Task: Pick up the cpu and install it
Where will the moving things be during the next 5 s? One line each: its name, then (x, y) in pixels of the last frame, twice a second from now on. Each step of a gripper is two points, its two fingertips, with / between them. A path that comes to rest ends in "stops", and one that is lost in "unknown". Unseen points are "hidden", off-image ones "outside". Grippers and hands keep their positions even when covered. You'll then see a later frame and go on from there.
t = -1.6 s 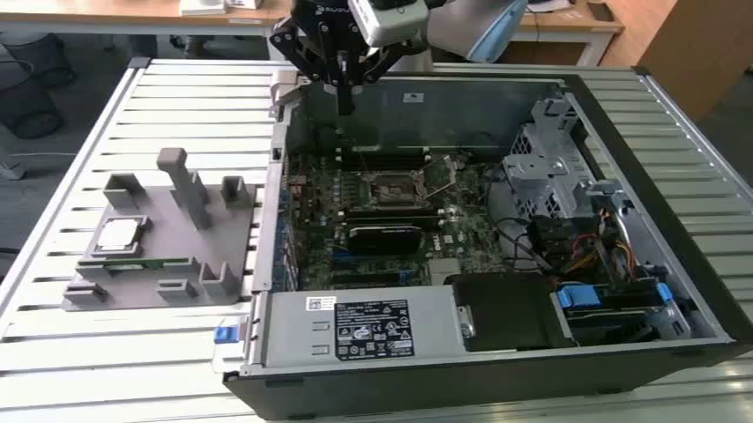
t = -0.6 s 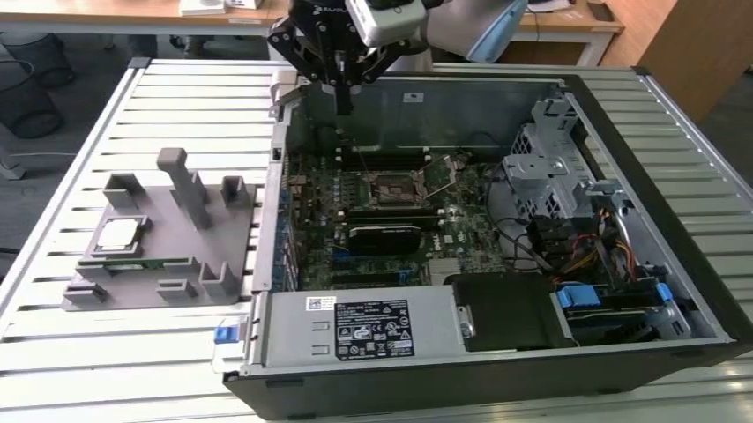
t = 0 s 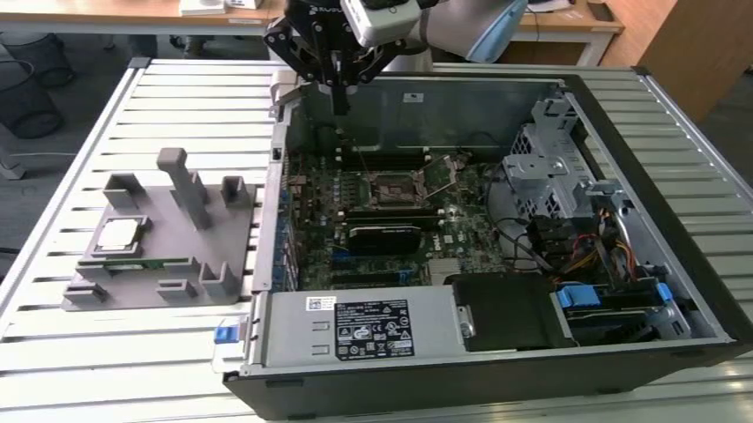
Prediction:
gripper: (343, 116)/(342, 116) (340, 116)/(340, 116) (339, 116)/(338, 116) (337, 116)/(337, 116) (336, 116)/(335, 116) (334, 116)/(334, 116) (333, 116)/(332, 116) (331, 116)/(330, 116) stops

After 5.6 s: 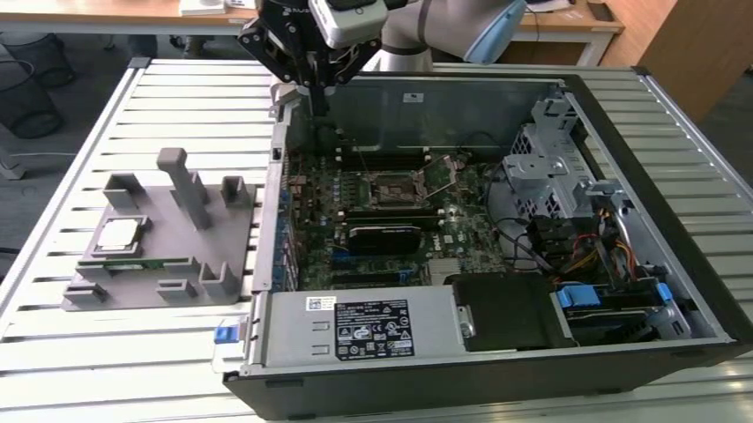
gripper: (322, 117)/(322, 117) (320, 117)/(319, 117) (318, 117)/(317, 117) (315, 117)/(314, 117) (308, 118)/(307, 118) (296, 118)/(295, 118) (284, 118)/(284, 118) (276, 119)/(275, 119) (268, 119)/(267, 119) (260, 119)/(259, 119) (247, 119)/(247, 119)

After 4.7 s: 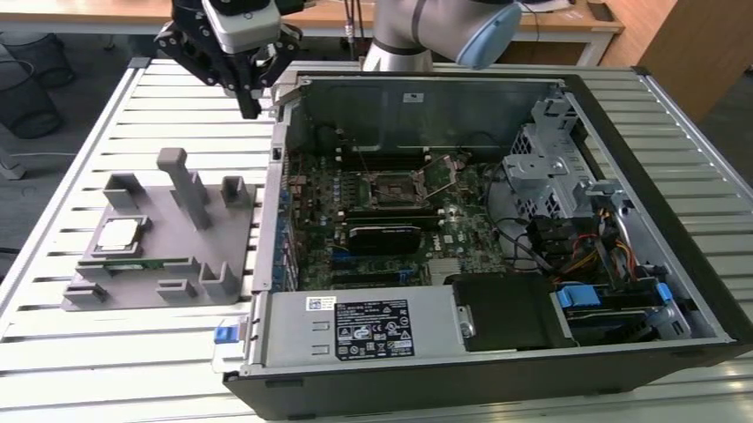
gripper: (255, 119)/(255, 119) (241, 118)/(240, 118) (226, 117)/(226, 117) (212, 115)/(212, 115) (197, 114)/(197, 114) (182, 112)/(181, 112) (162, 112)/(162, 112) (141, 113)/(140, 113) (125, 117)/(124, 117) (111, 118)/(110, 118) (96, 120)/(95, 120)

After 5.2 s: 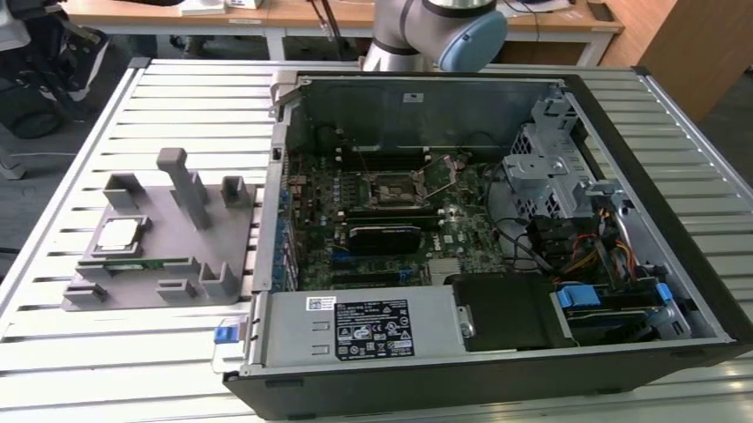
gripper: (89, 120)/(89, 120) (71, 121)/(71, 121) (54, 123)/(54, 123) (47, 124)/(46, 124) (46, 126)/(45, 126) (47, 130)/(47, 130) (52, 136)/(51, 136) (55, 142)/(55, 142) (59, 148)/(59, 148) (67, 155)/(59, 154) (81, 160)/(53, 159)

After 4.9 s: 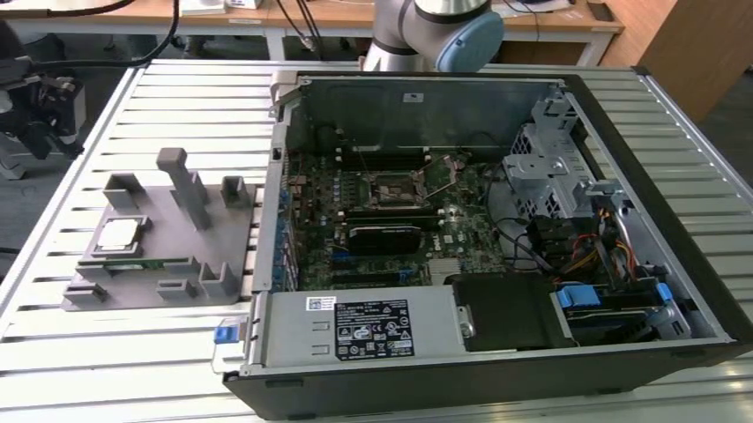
gripper: (79, 159)/(54, 158) (89, 164)/(49, 163) (97, 168)/(44, 169) (99, 177)/(47, 177) (102, 183)/(50, 184) (106, 188)/(54, 189) (108, 191)/(57, 192) (110, 195)/(59, 197) (111, 197)/(60, 198) (116, 201)/(66, 203) (122, 205)/(73, 207)

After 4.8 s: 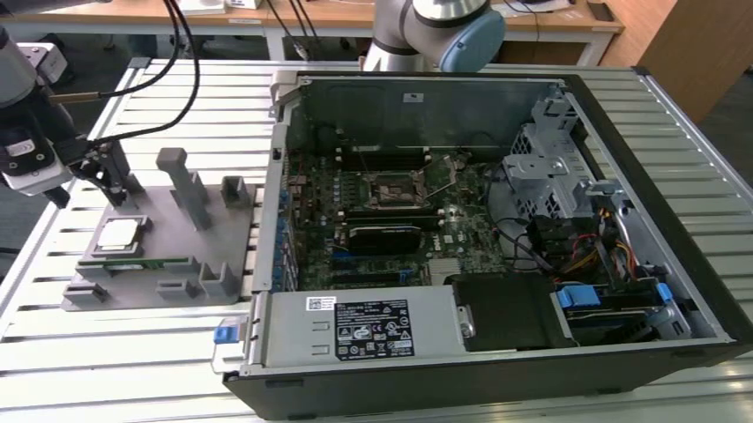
gripper: (120, 204)/(71, 205) (124, 208)/(75, 210) (127, 212)/(78, 215) (129, 216)/(82, 219) (131, 219)/(84, 222) (132, 222)/(85, 224) (134, 224)/(88, 227) (136, 226)/(89, 229) (138, 228)/(92, 231) (140, 231)/(94, 233) (143, 232)/(98, 234)

